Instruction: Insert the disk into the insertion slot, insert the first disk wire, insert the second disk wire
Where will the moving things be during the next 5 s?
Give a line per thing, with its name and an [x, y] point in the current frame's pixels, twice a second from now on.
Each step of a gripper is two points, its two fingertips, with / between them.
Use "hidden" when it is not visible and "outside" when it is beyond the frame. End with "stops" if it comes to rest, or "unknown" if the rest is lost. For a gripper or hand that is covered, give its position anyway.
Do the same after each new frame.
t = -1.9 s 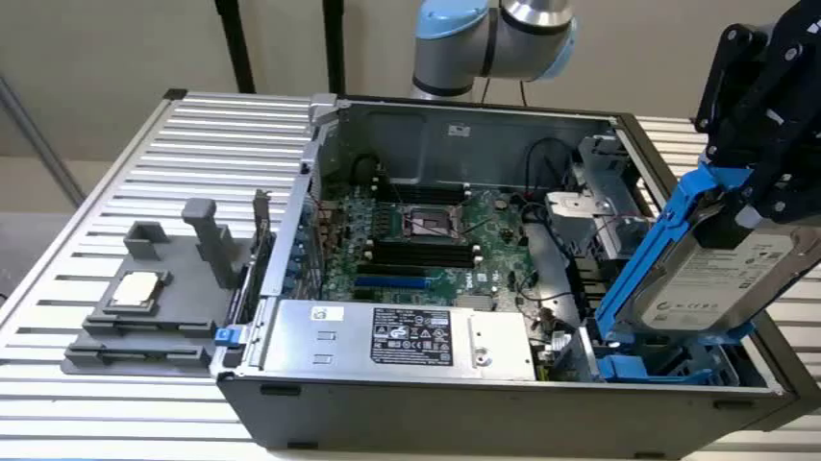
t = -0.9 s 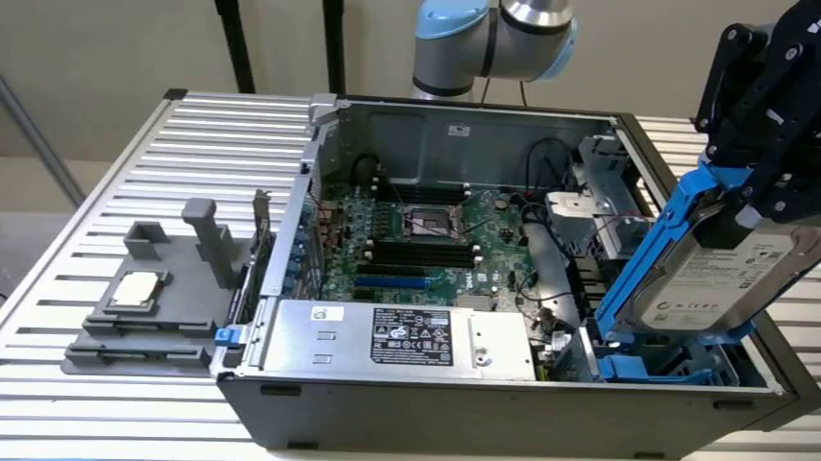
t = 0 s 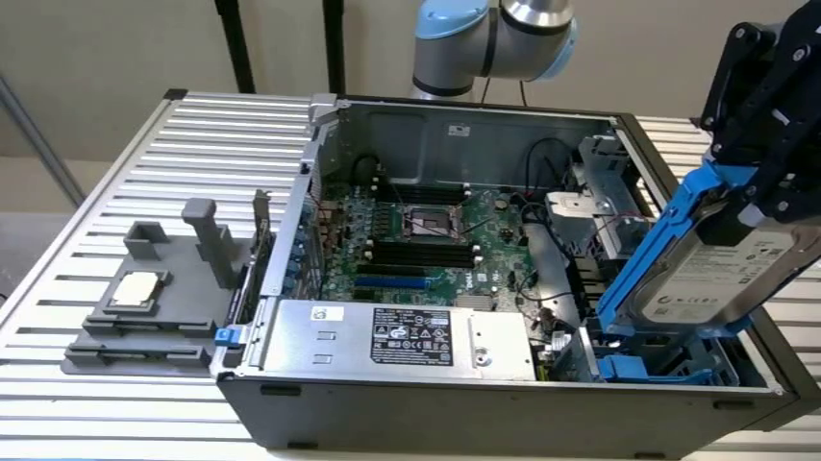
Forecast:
hard disk in blue caddy: [718, 259] [720, 267] [720, 273] [718, 278] [716, 283] [714, 286] [712, 286] [710, 288] stops
gripper: [699, 209]/[716, 236] [699, 218]/[717, 246] [702, 228]/[719, 256] [701, 235]/[717, 263] [698, 238]/[715, 266] [695, 239]/[711, 267] [694, 240]/[710, 268] [693, 241]/[709, 269] stops

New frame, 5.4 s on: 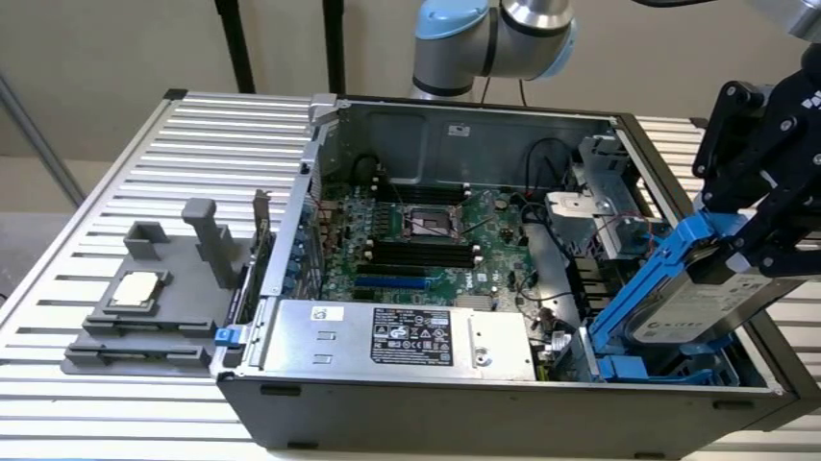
hard disk in blue caddy: [706, 293] [704, 295] [702, 296] [700, 298] [696, 300] [693, 302] [690, 304] [682, 311] [668, 325] [644, 351] [634, 361]
gripper: [689, 246]/[705, 274] [687, 248]/[703, 276] [685, 250]/[701, 278] [682, 253]/[698, 281] [679, 255]/[695, 283] [674, 256]/[689, 284] [670, 257]/[684, 285] stops

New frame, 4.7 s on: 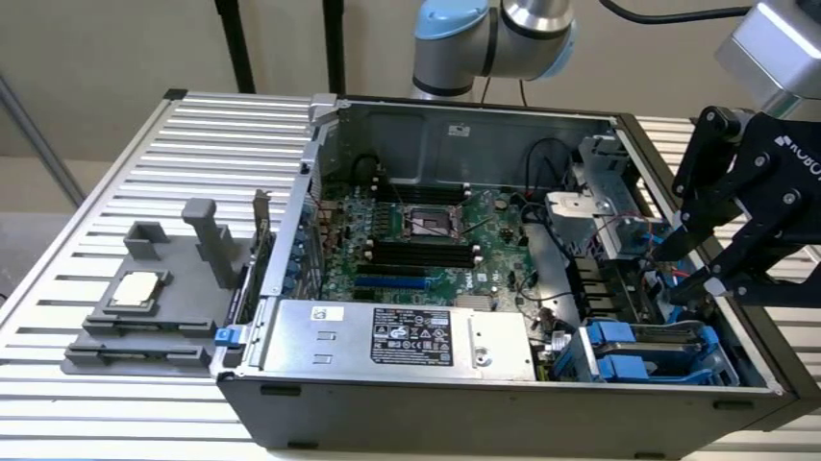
gripper: [667, 256]/[685, 291] [666, 256]/[685, 291] [667, 256]/[685, 291] [669, 256]/[688, 291] [692, 261]/[712, 296] [705, 269]/[724, 303] [715, 277]/[735, 310] [714, 284]/[733, 317] [707, 290]/[725, 323] [698, 293]/[715, 325] [687, 291]/[703, 322]

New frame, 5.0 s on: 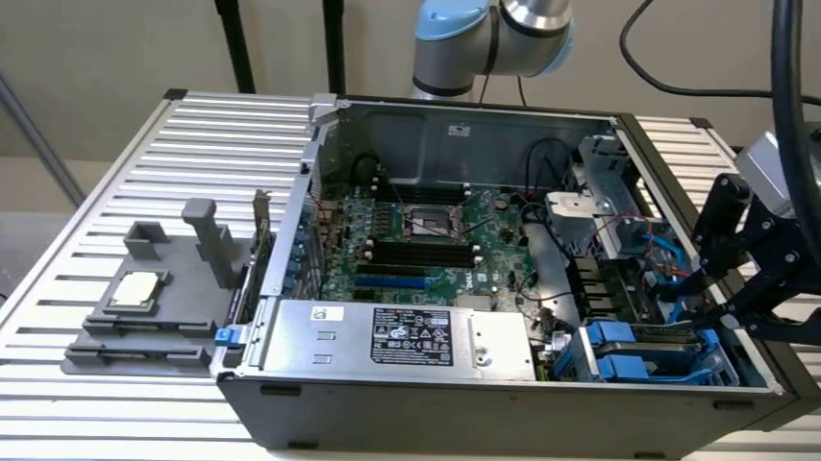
gripper: [687, 291]/[703, 322] [679, 291]/[695, 321] [669, 286]/[692, 327] [662, 279]/[691, 330] [663, 280]/[692, 331] [673, 293]/[704, 347] [686, 299]/[717, 353] [689, 299]/[721, 353] [687, 296]/[717, 350] stops

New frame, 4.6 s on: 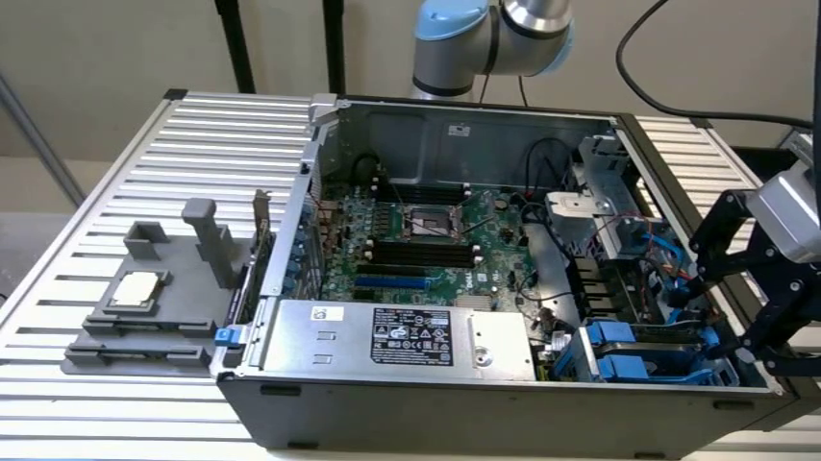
gripper: [684, 297]/[714, 350] [685, 296]/[715, 349] [688, 302]/[711, 341] [690, 308]/[705, 334] [694, 315]/[701, 327] [694, 318]/[699, 325] [684, 317]/[688, 324] [671, 315]/[675, 323] stops

